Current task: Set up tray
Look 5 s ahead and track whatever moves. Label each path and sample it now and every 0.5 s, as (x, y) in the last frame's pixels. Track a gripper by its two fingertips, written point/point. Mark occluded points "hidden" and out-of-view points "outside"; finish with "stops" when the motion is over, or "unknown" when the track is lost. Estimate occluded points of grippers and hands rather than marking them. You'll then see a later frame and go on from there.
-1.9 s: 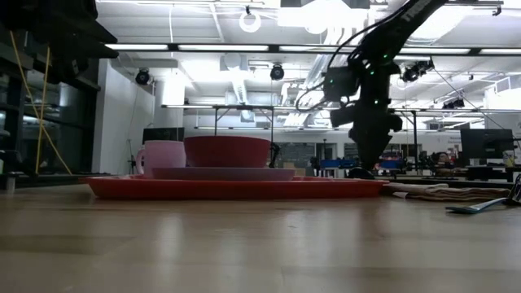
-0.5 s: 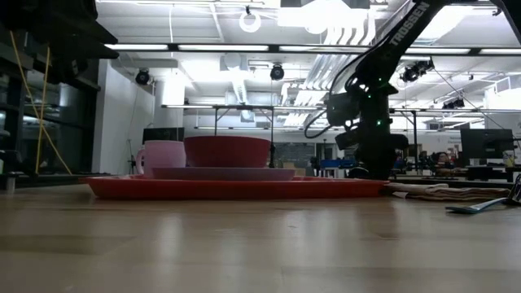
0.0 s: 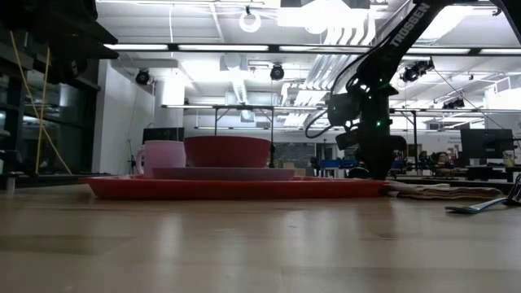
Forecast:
beige cloth napkin: (441, 191) (442, 191) (435, 180) (429, 168) (426, 160) (398, 137) (370, 136) (361, 160) (359, 175) (353, 177) (343, 177)
robot's right gripper: (383, 197)/(381, 197) (384, 186)/(384, 186) (379, 155)/(379, 155) (392, 130)/(392, 130) (409, 118)/(409, 118) (389, 93)/(389, 93) (362, 76)/(362, 76) (332, 117)/(332, 117) (319, 157)/(319, 157) (307, 173)/(307, 173) (296, 178)/(296, 178)

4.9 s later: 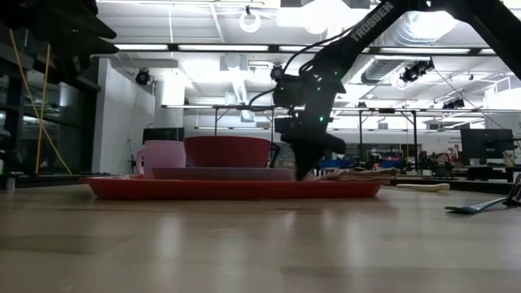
beige cloth napkin: (345, 176) (334, 182) stops
robot's left gripper: (117, 48)/(114, 32) (117, 47)/(114, 31) (117, 47)/(114, 31) (117, 47)/(114, 31) (117, 47)/(114, 31) (117, 47)/(114, 31) (116, 49)/(114, 33) (113, 46)/(109, 30) (100, 38)/(93, 19) (77, 26)/(64, 2) (75, 31)/(62, 8)
robot's right gripper: (299, 179)/(299, 179) (297, 177)/(297, 177) (290, 175)/(290, 175) (289, 174)/(289, 174) (290, 175)/(288, 173) (289, 166)/(285, 161) (307, 121)/(307, 119) (354, 91)/(356, 95) (391, 69)/(392, 75) (474, 32)/(478, 42) (488, 36)/(502, 40)

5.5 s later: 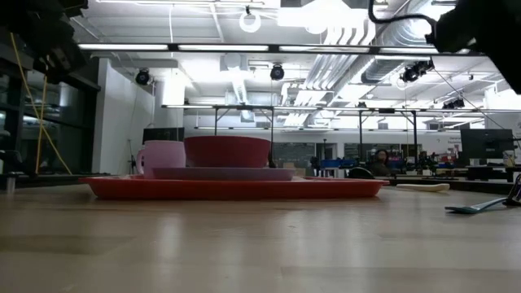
metal fork: (491, 202) (491, 202) (491, 202) (491, 202) (489, 197) (485, 189) (482, 181) (477, 176) (465, 174) (466, 174) (478, 185)
robot's left gripper: (70, 29)/(56, 5) (75, 29)/(63, 6) (80, 32)/(69, 10) (80, 32)/(69, 10) (85, 35)/(74, 14) stops
robot's right gripper: outside outside (516, 147)/outside (511, 147)/outside (516, 163)/outside outside (519, 183)/outside outside (506, 199)/outside (490, 199)/(515, 198) (470, 192)/(493, 194)

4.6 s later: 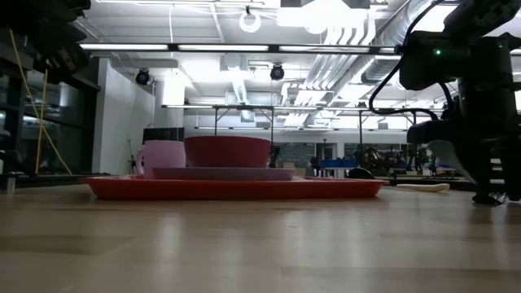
metal fork: (466, 174) (481, 188) (493, 199) (493, 199) (493, 199) (493, 199) (496, 198) (490, 190) (478, 178) (456, 164) (397, 141)
robot's right gripper: (488, 198)/(513, 198) (467, 190)/(490, 192) (452, 186)/(474, 190) (464, 186)/(488, 190) (478, 205)/(505, 208) (482, 214)/(507, 216) (496, 216)/(498, 216) (502, 213)/(502, 213) (486, 195)/(486, 195) (428, 154)/(428, 154) (363, 110)/(363, 110)

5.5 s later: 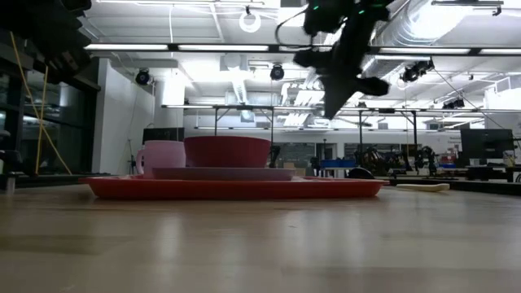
metal fork: (339, 119) (330, 137) (321, 156) (316, 169) (316, 176) (316, 180) stops
robot's left gripper: (88, 41)/(77, 22) (88, 41)/(78, 22) (88, 41)/(78, 22) (88, 41)/(78, 22) (84, 40)/(73, 20) (80, 39)/(69, 18) (80, 39)/(69, 18) (104, 46)/(94, 31) (106, 36)/(95, 21) (99, 55)/(86, 39) (98, 62)/(84, 46)
robot's right gripper: (326, 118)/(326, 118) (296, 140)/(296, 140) (302, 159)/(302, 159) (307, 171)/(307, 171) (308, 185)/(308, 185) (306, 184)/(306, 184) (309, 184)/(309, 184) (306, 184)/(311, 185) (305, 184)/(311, 185) (304, 182)/(311, 183) (307, 157)/(313, 158)

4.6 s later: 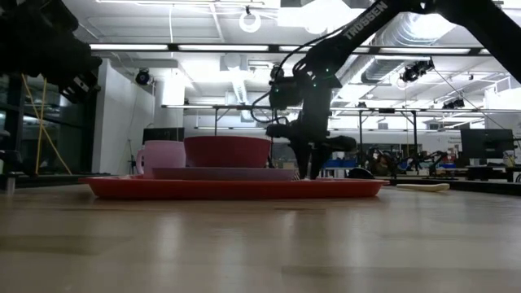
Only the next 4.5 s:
robot's right gripper: (304, 178)/(310, 179) (310, 149)/(316, 151) (353, 97)/(359, 99) (438, 41)/(445, 45) outside outside outside outside outside outside

